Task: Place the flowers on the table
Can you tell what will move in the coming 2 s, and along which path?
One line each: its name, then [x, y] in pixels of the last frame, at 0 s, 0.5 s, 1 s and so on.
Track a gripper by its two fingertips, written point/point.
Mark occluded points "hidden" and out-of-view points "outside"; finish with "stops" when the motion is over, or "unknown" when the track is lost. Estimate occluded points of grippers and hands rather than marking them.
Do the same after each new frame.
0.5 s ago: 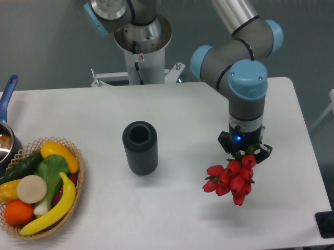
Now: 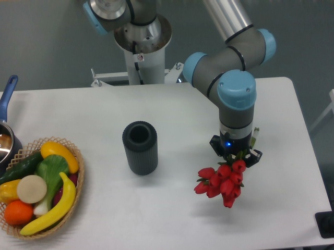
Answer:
red tulip bouquet: [228, 170] [223, 169] [218, 174] [217, 177] [217, 177]
gripper: [241, 169]/[230, 164] [236, 166]/[224, 162] [232, 165]/[220, 160] [232, 165]/[212, 156] [249, 163]/[221, 152]

